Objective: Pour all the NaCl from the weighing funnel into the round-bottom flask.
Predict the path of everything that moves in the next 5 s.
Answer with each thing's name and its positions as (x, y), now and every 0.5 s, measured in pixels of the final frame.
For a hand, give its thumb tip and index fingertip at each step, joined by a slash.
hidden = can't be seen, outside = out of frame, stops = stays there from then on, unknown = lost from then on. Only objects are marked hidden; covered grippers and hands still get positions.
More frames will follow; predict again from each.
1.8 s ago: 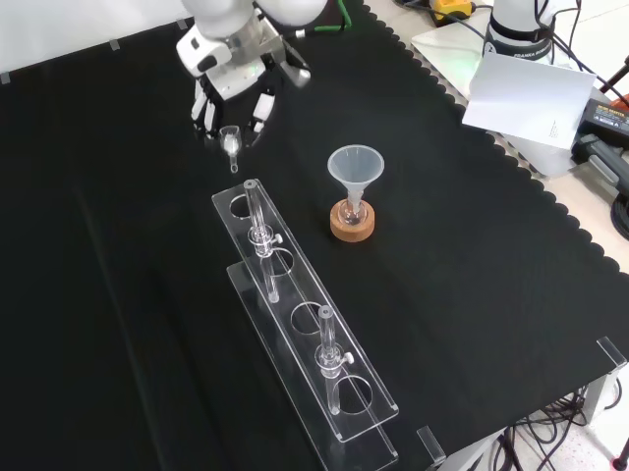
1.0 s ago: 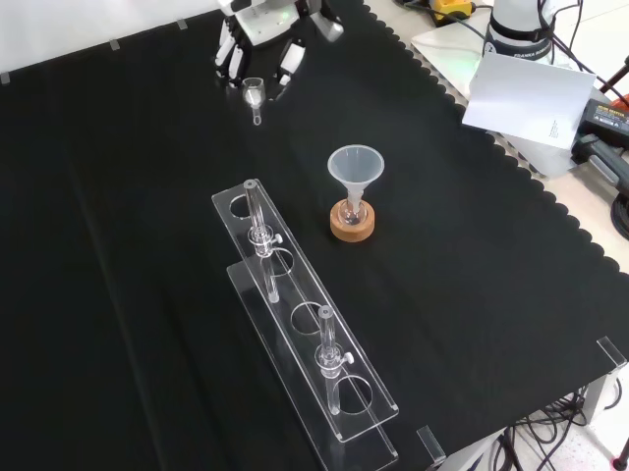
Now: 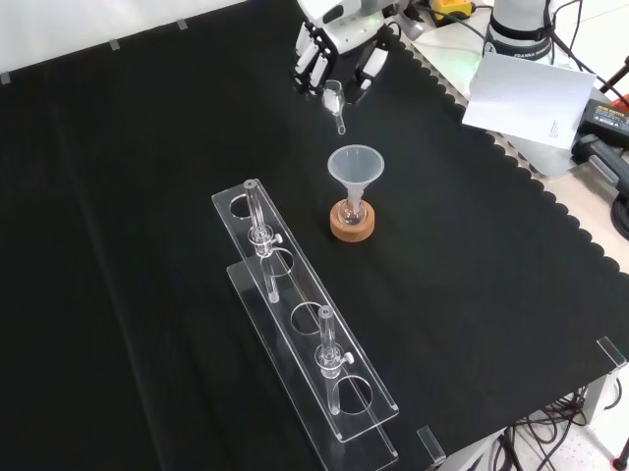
glass weighing funnel: (334, 103) (339, 106) (343, 108) (348, 111) (347, 112) (345, 113) (346, 115) stops
five-fingered robot hand: (351, 102)/(314, 97) (356, 103)/(320, 100) (361, 105)/(325, 102) (366, 106)/(330, 105) (364, 106)/(329, 105) (362, 106)/(328, 106) (362, 107)/(329, 107) stops

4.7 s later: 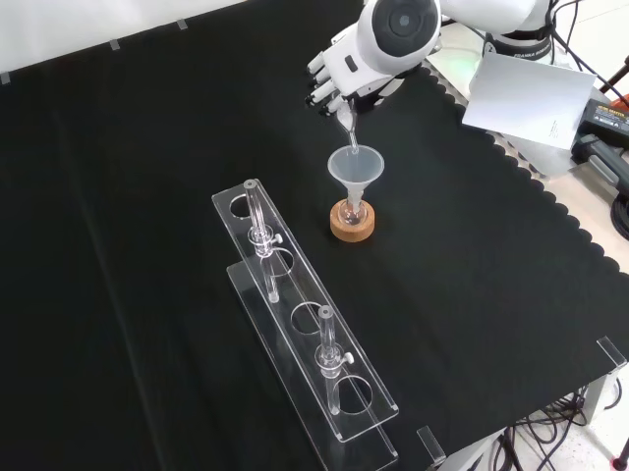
glass weighing funnel: (347, 119) (347, 117) (346, 116) (346, 116) (349, 125) (350, 126) (351, 128) (353, 130) stops
five-fingered robot hand: (364, 107)/(330, 112) (363, 106)/(330, 110) (363, 104)/(330, 108) (363, 104)/(330, 109) (366, 111)/(332, 118) (366, 112)/(333, 121) (367, 113)/(335, 123) (369, 115)/(336, 126) (370, 116)/(338, 129) stops

